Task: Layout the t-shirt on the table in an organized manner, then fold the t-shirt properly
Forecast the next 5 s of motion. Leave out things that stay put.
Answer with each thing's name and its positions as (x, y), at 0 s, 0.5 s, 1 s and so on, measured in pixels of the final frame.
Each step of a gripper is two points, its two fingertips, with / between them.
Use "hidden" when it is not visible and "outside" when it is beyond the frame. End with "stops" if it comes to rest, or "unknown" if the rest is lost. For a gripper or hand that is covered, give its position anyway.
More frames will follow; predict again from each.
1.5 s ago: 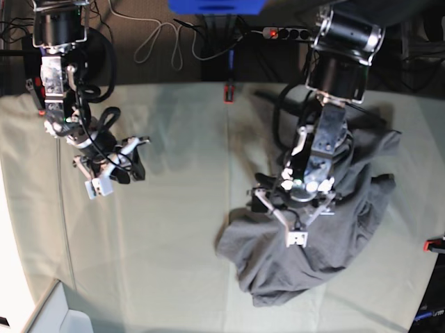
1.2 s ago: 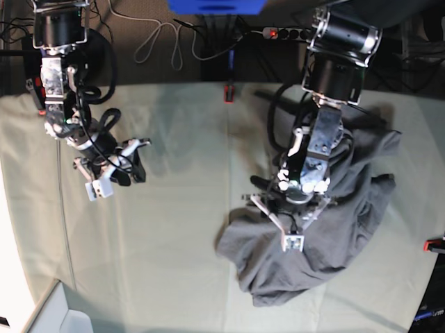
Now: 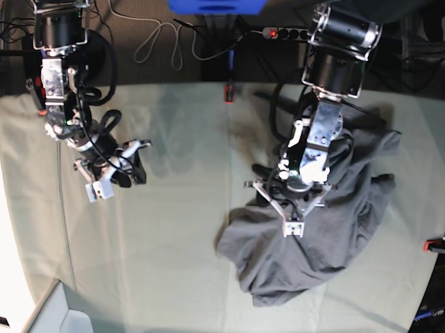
gray t-shirt: (320, 221) (292, 205) (265, 190) (248, 181) (248, 181) (248, 181) (251, 183) (257, 188) (261, 196) stops
robot's left gripper: (298, 202)/(272, 200) (286, 218)/(285, 217) (176, 208)/(175, 208) (153, 183)/(127, 162) (291, 167)/(247, 158) (355, 153)/(323, 167) (343, 142)/(332, 147) (395, 214)/(393, 215) (408, 275)/(407, 277) (408, 248)/(387, 265) (391, 153)/(374, 170)
robot's right gripper: (144, 181)/(131, 184) (144, 180)/(132, 183) (124, 200)/(111, 202) (85, 192)/(73, 191) (87, 188)/(75, 188) (95, 188)/(84, 187) (96, 187)/(84, 187) (96, 187)/(85, 187) (97, 179)/(85, 179) (107, 179)/(95, 179) (110, 174)/(97, 174)

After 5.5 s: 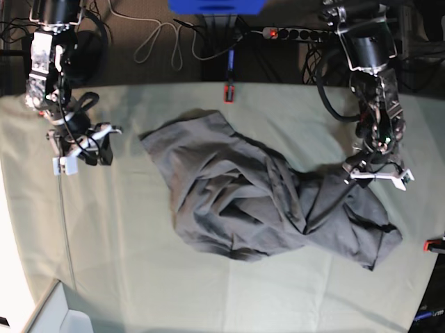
gray t-shirt: (262, 198) (262, 198) (289, 186) (292, 186) (292, 186) (286, 203) (292, 272) (240, 319) (205, 321) (209, 239) (212, 210)
robot's left gripper: (379, 163)/(361, 179) (380, 185)/(379, 186) outside outside outside outside outside outside outside (401, 234)/(399, 235) (410, 164)/(409, 164)
robot's right gripper: (110, 163)/(98, 163) (106, 167)/(94, 167) (152, 195)/(129, 200) (172, 157)/(150, 163) (187, 142)/(175, 146) (142, 202)/(141, 203) outside outside outside (82, 187)/(81, 187) (62, 127)/(61, 127)

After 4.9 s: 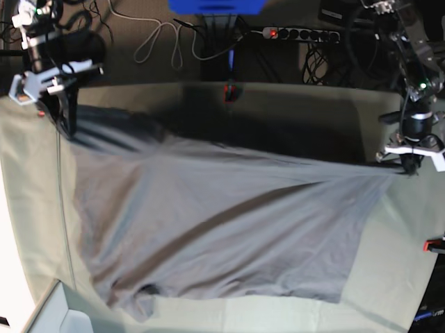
gray t-shirt: (212, 213) (212, 200) (219, 187) (219, 199) (219, 208) stops
robot's left gripper: (411, 168)/(410, 169) (404, 147)/(403, 148) (427, 146)/(426, 147) (412, 155)/(411, 156) (403, 191)/(402, 192) (402, 199)/(401, 200) (401, 196)/(400, 197) (413, 173)/(390, 192) (396, 143)/(374, 161) (390, 150)/(384, 156) (389, 149)/(388, 150)
robot's right gripper: (72, 134)/(71, 135) (63, 103)/(62, 103) (88, 87)/(87, 87) (90, 125)/(89, 125) (96, 202)/(95, 202) (116, 215)/(115, 215) (120, 219)/(119, 219) (107, 211)/(84, 213) (109, 165)/(86, 167) (111, 147)/(88, 150) (113, 143)/(91, 145)

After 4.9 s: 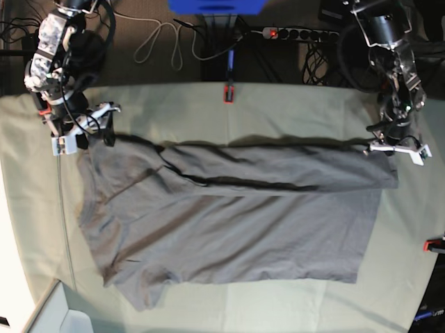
gray t-shirt: (221, 212) (220, 210) (219, 208) (219, 205) (219, 204) (219, 200) (219, 187) (219, 182) stops
robot's left gripper: (389, 149)/(388, 150) (389, 149)/(388, 150) (389, 150)/(388, 150) (398, 154)/(398, 155) (417, 166)/(416, 166) (410, 165)/(409, 165) (401, 120)/(400, 121) (402, 118)/(401, 119) (416, 116)/(400, 125) (443, 181)/(430, 195) (412, 216)/(398, 229)
robot's right gripper: (112, 143)/(90, 145) (105, 148)/(89, 149) (70, 138)/(69, 138) (72, 133)/(71, 133) (55, 159)/(54, 159) (55, 147)/(53, 147) (73, 100)/(72, 100) (72, 97)/(71, 97) (60, 103)/(42, 101) (71, 201)/(49, 200) (96, 239)/(77, 237)

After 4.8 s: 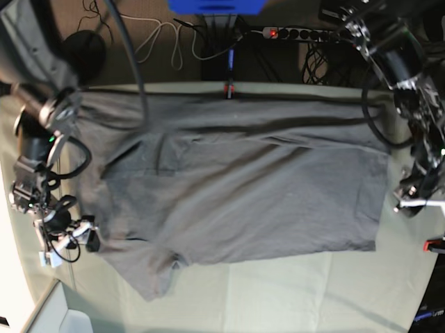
gray t-shirt: (219, 182) (219, 182) (219, 182) (219, 182) (219, 182) (219, 177) (219, 170) (218, 160) (217, 154) stops
robot's left gripper: (421, 198)/(408, 212) (395, 212)/(380, 222) (392, 207)/(377, 217) (388, 200)/(373, 210) (379, 206)/(377, 207) (381, 215)/(380, 215) (384, 212)/(383, 213) (391, 176)/(390, 177) (392, 157)/(384, 162) (402, 198)/(384, 209) (385, 200)/(367, 211)
robot's right gripper: (96, 244)/(77, 242) (91, 226)/(70, 225) (99, 217)/(83, 216) (94, 217)/(89, 217) (91, 218)/(90, 218) (77, 213)/(75, 213) (75, 210)/(74, 209) (75, 162)/(73, 162) (76, 159)/(70, 158) (64, 179)/(44, 178) (81, 200)/(62, 198)

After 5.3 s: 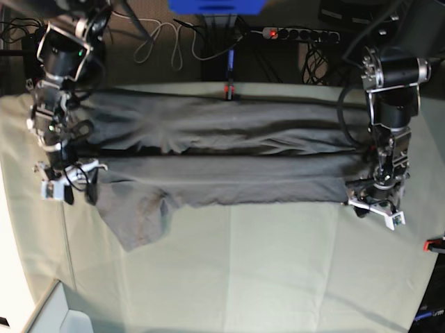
gray t-shirt: (217, 154) (217, 154) (218, 155) (218, 156) (223, 182) (224, 178) (225, 161) (226, 155) (227, 149) stops
robot's left gripper: (378, 203)/(359, 211) (369, 205)/(368, 206) (369, 206)/(368, 206) (371, 206)/(370, 207) (383, 254)/(382, 255) (382, 257)/(381, 258) (381, 236)/(380, 236) (393, 190)/(392, 190) (389, 163)/(388, 164) (394, 151)/(377, 159) (395, 150)/(376, 159)
robot's right gripper: (94, 201)/(75, 201) (105, 221)/(87, 222) (122, 210)/(104, 213) (109, 225)/(108, 225) (104, 280)/(103, 280) (88, 252)/(87, 252) (105, 197)/(104, 198) (92, 168)/(91, 168) (90, 146)/(89, 146) (89, 149)/(87, 149) (106, 154)/(87, 157)

